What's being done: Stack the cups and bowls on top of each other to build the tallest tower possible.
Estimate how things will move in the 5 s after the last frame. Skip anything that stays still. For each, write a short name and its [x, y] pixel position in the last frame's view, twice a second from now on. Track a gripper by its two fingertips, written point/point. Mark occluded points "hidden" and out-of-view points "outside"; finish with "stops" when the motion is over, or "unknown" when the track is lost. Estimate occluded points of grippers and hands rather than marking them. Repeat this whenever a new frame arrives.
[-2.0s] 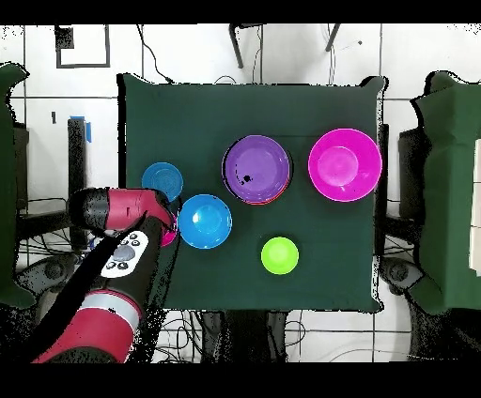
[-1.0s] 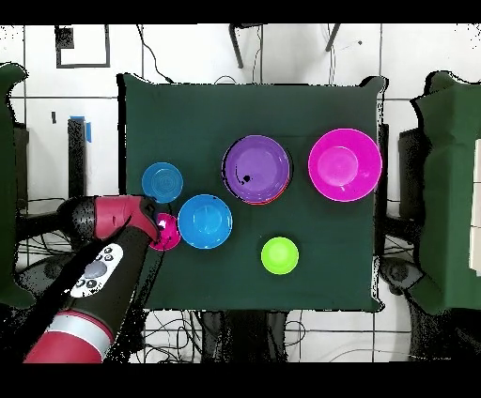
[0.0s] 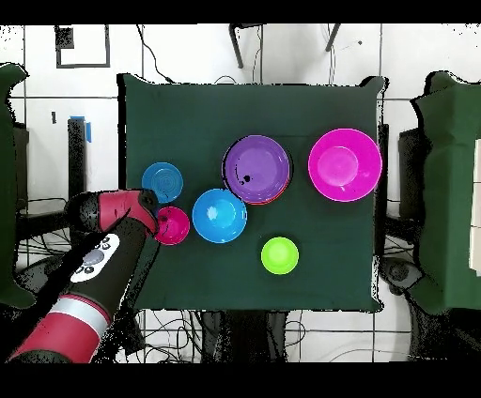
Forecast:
small pink bowl: [170, 226] [166, 225] [167, 224] [195, 208] [232, 181] [258, 161] [262, 158] [254, 162] [256, 163] [259, 163] [260, 163]
gripper: [163, 215]/[164, 215] [159, 212]/[159, 212] [157, 212]/[157, 212] [193, 192]/[193, 192] [227, 166]/[227, 166] [250, 147]/[250, 147] [254, 147]/[254, 147] [248, 151]/[248, 151] [250, 152]/[250, 152] stops

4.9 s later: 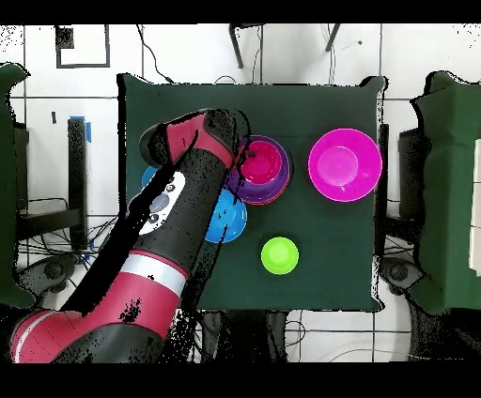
small pink bowl: [260, 162] [263, 174] [263, 179] [263, 179] [263, 178] stops
gripper: [252, 151]/[252, 151] [255, 158]/[255, 158] [256, 169]/[256, 169] [255, 167]/[255, 167] [255, 166]/[255, 166] [254, 166]/[254, 166] stops

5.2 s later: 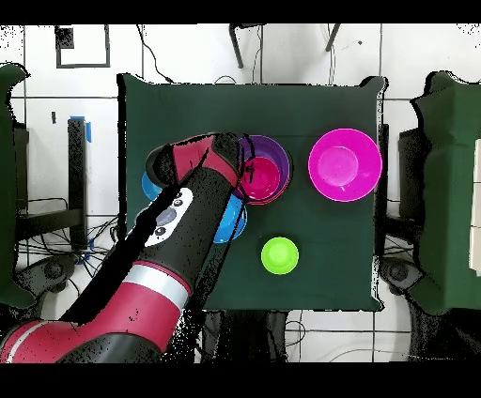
gripper: [250, 166]/[250, 166] [243, 157]/[254, 164] [242, 153]/[253, 160] [240, 147]/[251, 155] [239, 144]/[250, 152] [238, 143]/[250, 151] [236, 144]/[247, 152] [227, 143]/[238, 151] [212, 147]/[224, 157] [190, 149]/[202, 158] [173, 160]/[184, 169]

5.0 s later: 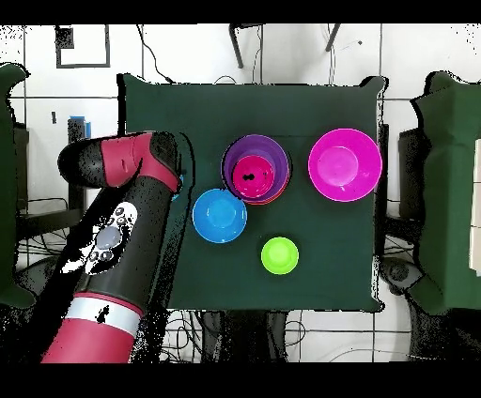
medium bright blue bowl: [219, 216] [219, 216] [219, 216] [219, 216] [219, 216] [219, 216] [220, 216] [220, 218] [216, 220] [211, 219] [204, 226]
gripper: [175, 156]/[187, 165] [176, 173]/[186, 181] [183, 182]/[192, 190] [186, 182]/[195, 190] [190, 186]/[199, 194] [194, 192]/[203, 201] [198, 197]/[207, 205] [201, 198]/[205, 202] [203, 199]/[203, 199] [200, 195]/[200, 195] [195, 197]/[195, 197]

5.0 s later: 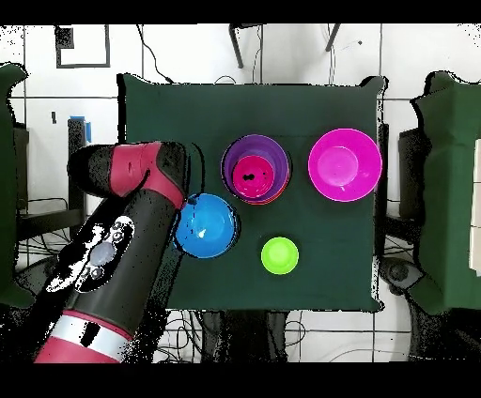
medium bright blue bowl: [204, 226] [207, 221] [216, 197] [232, 168] [245, 154] [247, 155] [250, 163] [258, 169] [261, 170] [256, 173] [256, 180]
gripper: [195, 198]/[195, 198] [199, 191]/[199, 191] [208, 164]/[208, 164] [223, 134]/[223, 134] [235, 118]/[235, 118] [234, 123]/[234, 123] [233, 133]/[233, 133] [241, 139]/[241, 139] [243, 139]/[243, 139] [244, 146]/[244, 146] [243, 155]/[243, 155]

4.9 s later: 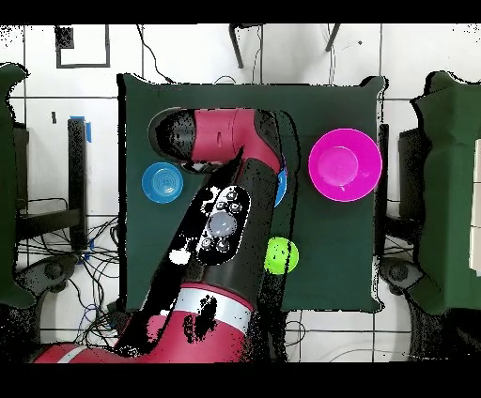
gripper: [244, 155]/[244, 155] [238, 155]/[238, 155] [237, 153]/[237, 153] [241, 150]/[241, 150] [243, 149]/[247, 153] [239, 146]/[251, 157] [239, 145]/[251, 155] [238, 139]/[250, 149] [238, 139]/[250, 150] [236, 135]/[248, 146] [225, 124]/[238, 136]

